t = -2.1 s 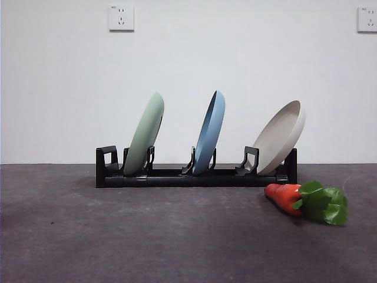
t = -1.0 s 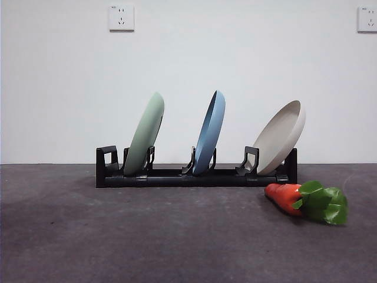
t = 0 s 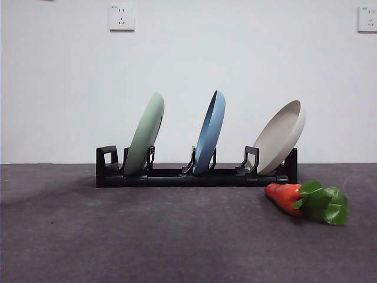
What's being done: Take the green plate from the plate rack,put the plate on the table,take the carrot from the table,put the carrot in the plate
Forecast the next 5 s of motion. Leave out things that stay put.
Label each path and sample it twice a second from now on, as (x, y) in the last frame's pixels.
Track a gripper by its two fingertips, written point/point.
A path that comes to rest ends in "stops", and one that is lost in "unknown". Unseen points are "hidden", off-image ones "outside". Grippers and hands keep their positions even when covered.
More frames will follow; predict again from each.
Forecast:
green plate: (144, 134) (144, 134) (144, 134) (144, 134) (144, 133) (145, 132) (143, 89) (130, 50) (135, 54) (144, 143) (158, 196)
left gripper: outside (123, 75)/(156, 57) (131, 110)/(165, 102) (142, 116)/(163, 113) (155, 117)/(158, 114) (156, 114)/(159, 112) (155, 68)/(158, 65) (145, 25)/(148, 23) outside (161, 143)/(163, 137) (171, 216)/(172, 207)

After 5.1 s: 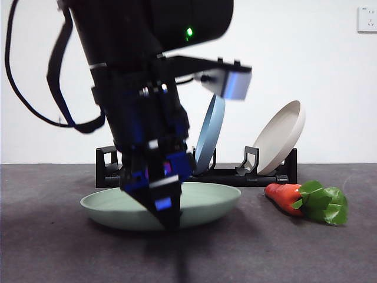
carrot with green leaves: (307, 202) (307, 202) (307, 202) (307, 202) (308, 202) (274, 161) (204, 168) (177, 194) (178, 203) stops
left gripper: (173, 231)/(174, 222) (180, 256)/(190, 219) (179, 156)/(198, 131) (170, 12)/(203, 5) outside outside outside outside outside outside outside
right gripper: outside outside (333, 44)/(369, 72) (285, 129)/(343, 143) (275, 198)/(317, 193) (250, 162)/(278, 154) (178, 168)/(208, 160) (153, 143)/(199, 147) (160, 71)/(229, 96) outside outside

